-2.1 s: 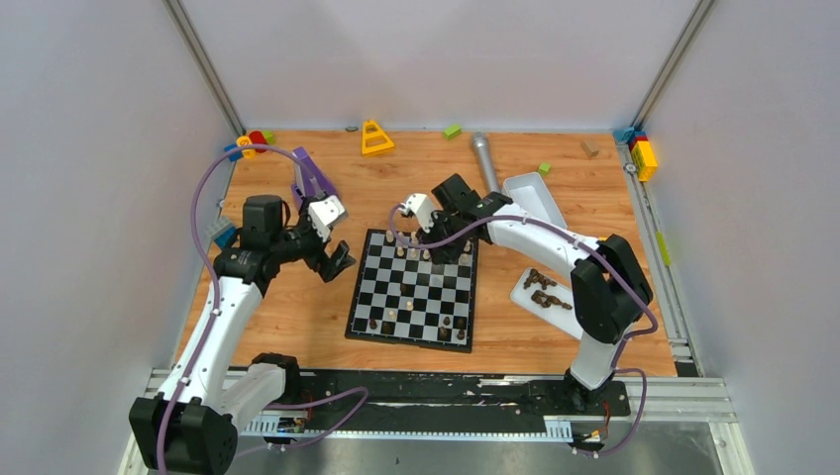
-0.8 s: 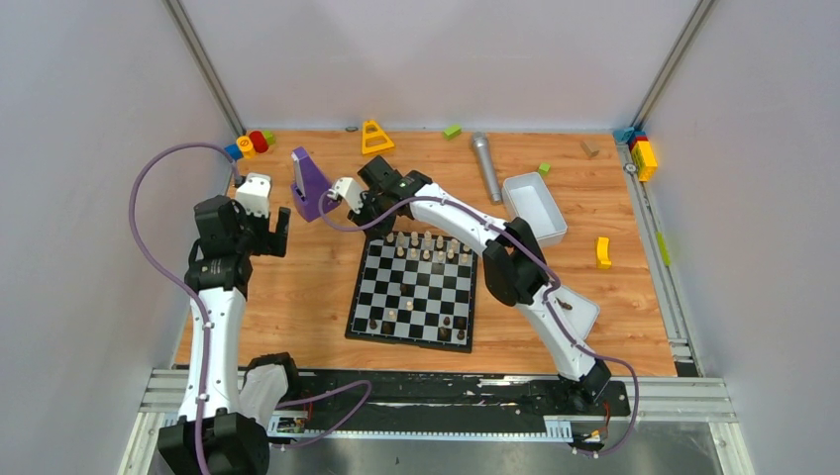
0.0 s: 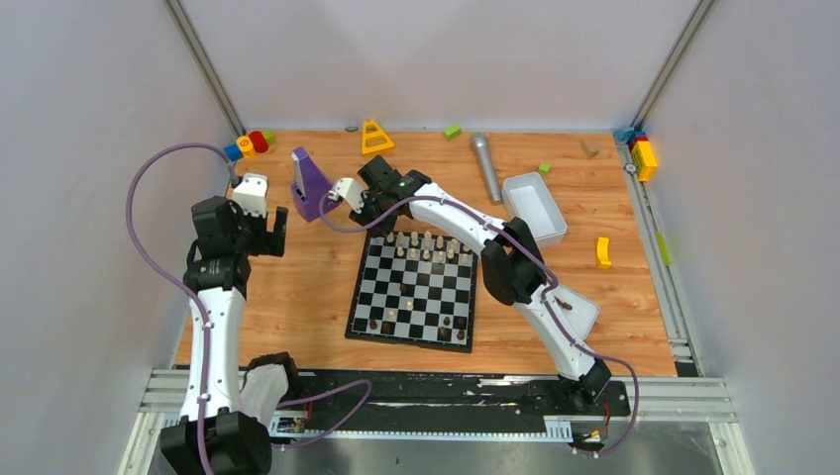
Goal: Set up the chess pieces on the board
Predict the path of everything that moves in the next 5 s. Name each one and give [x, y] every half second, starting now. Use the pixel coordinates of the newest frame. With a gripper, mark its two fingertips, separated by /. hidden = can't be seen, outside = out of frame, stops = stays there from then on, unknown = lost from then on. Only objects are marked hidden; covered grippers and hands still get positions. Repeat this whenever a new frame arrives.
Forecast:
robot's left gripper: [239, 225]/[279, 231] [239, 225]/[279, 231] [238, 225]/[279, 230] [241, 210]/[281, 216] [338, 232]/[358, 262] [407, 287]/[406, 318] [418, 288]/[417, 315] [414, 297]/[413, 313] [419, 295]/[419, 297] [417, 281]/[417, 301] [416, 294]/[416, 310]
robot's right gripper: [376, 234]/[377, 231] [376, 237]/[379, 229] [376, 238]/[380, 227] [383, 218]/[389, 203] [472, 233]/[482, 221] [520, 256]/[530, 246] stops

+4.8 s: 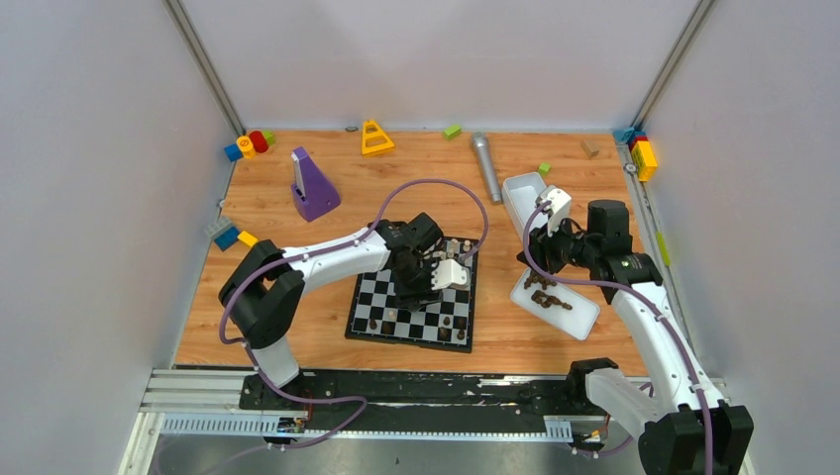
robot's left gripper: [416, 292]/[416, 312] [416, 300]/[415, 304] [408, 270]/[408, 273] [387, 253]/[388, 255] [389, 251]/[390, 253] [389, 248]/[391, 250] [386, 241]/[394, 252] [378, 247]/[388, 266] [394, 292]/[398, 316] [392, 304]/[394, 319] [382, 293]/[383, 296]

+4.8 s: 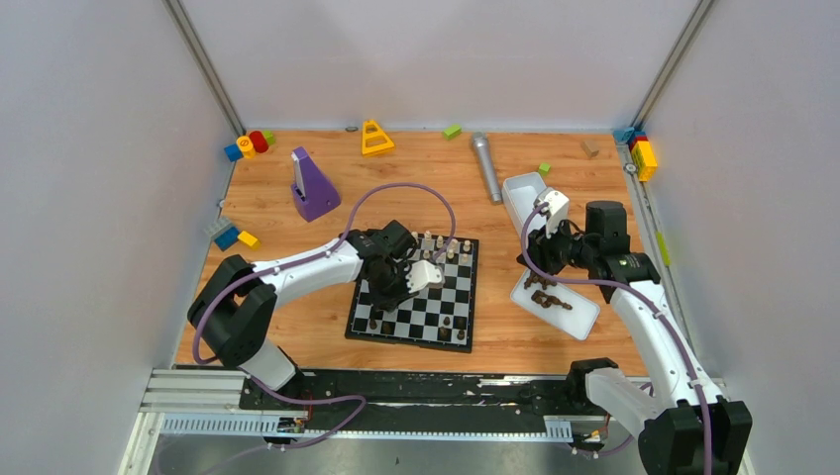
robot's left gripper: [391, 307]/[391, 310] [368, 259]/[370, 261] [373, 252]/[375, 254] [374, 249]/[378, 253] [375, 248]/[377, 251] [373, 245]/[380, 253] [360, 241]/[373, 262] [395, 280]/[400, 304] [403, 276]/[407, 297] [403, 288]/[403, 288] [409, 305]/[409, 305]

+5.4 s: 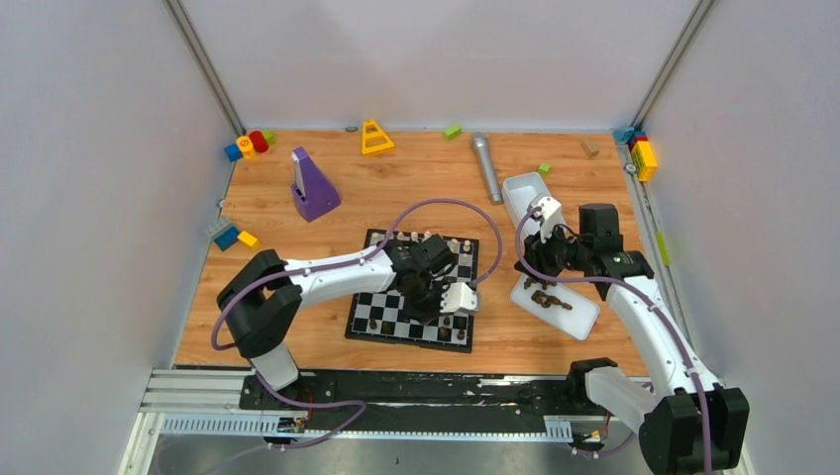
robot's left gripper: [427, 322]/[427, 323] [434, 320]/[433, 322] [435, 304]/[432, 325] [407, 272]/[409, 302] [396, 264]/[401, 296] [395, 265]/[400, 296] [395, 265]/[400, 296] [394, 265]/[400, 296] [393, 265]/[398, 296] [365, 245]/[379, 272] [296, 222]/[325, 237]
robot's right gripper: [516, 265]/[523, 258] [516, 265]/[523, 258] [516, 265]/[523, 258] [521, 274]/[531, 265] [533, 302]/[543, 293] [544, 307]/[552, 301] [544, 305]/[552, 299] [546, 298]/[550, 296] [549, 292]/[553, 290] [511, 286]/[513, 282] [411, 275]/[412, 271]

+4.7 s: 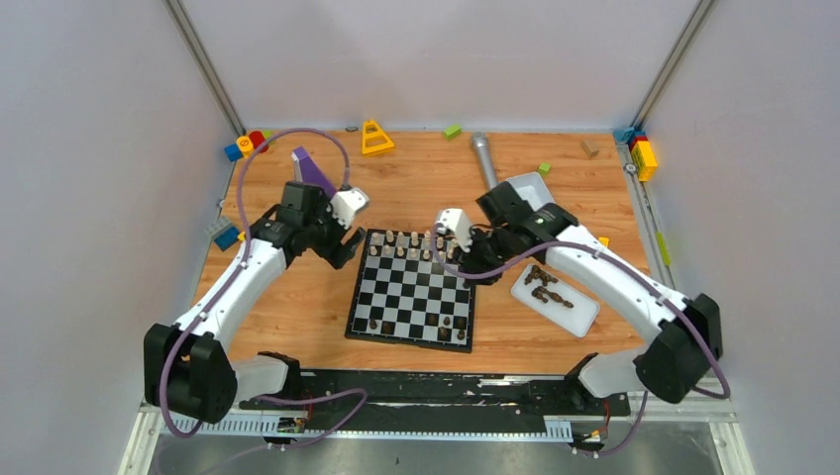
robot's left gripper: [331, 233]/[353, 254] [276, 223]/[307, 233] [266, 225]/[299, 233] [266, 225]/[300, 233] [267, 225]/[300, 233] [267, 226]/[300, 233] [267, 226]/[300, 233] [267, 222]/[302, 231] [296, 219]/[325, 233] [303, 221]/[330, 237] [306, 223]/[332, 239]
robot's right gripper: [468, 282]/[469, 278] [372, 283]/[372, 278] [359, 306]/[359, 302] [357, 320]/[357, 316] [361, 325]/[361, 320] [360, 322]/[360, 318] [361, 324]/[360, 309] [382, 277]/[386, 255] [510, 266]/[523, 255] [529, 294]/[540, 287] [531, 292]/[539, 287]

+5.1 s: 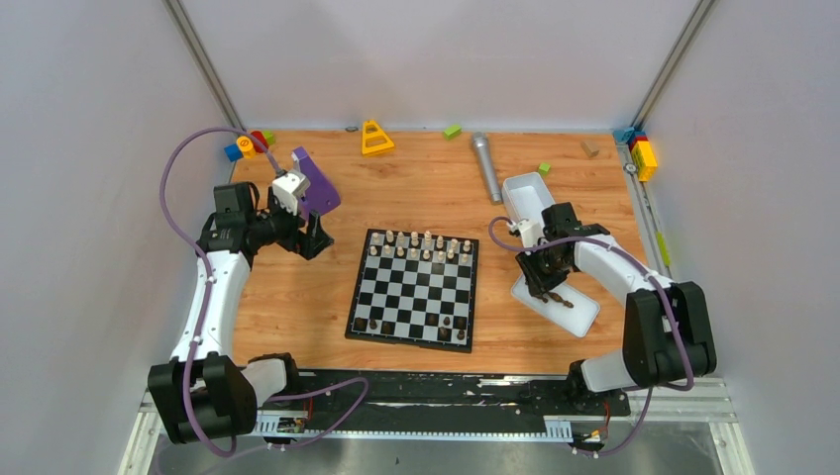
dark pawn: [538, 294] [529, 294] [496, 285] hidden [420, 314] stops
robot's left gripper: [306, 223]/[332, 240] [306, 224]/[332, 241] [306, 225]/[332, 241] [295, 226]/[324, 240] [284, 225]/[316, 237] [284, 225]/[316, 237] [284, 225]/[316, 237] [285, 225]/[317, 237] [294, 224]/[324, 238] stops
robot's right gripper: [532, 293]/[538, 289] [529, 288]/[531, 286] [483, 285]/[484, 282] [427, 301]/[428, 298] [423, 312]/[423, 309] [419, 317]/[419, 314] [418, 320]/[420, 306] [455, 263]/[463, 245] [546, 286]/[561, 276] [561, 306]/[576, 297] [563, 304]/[569, 300]

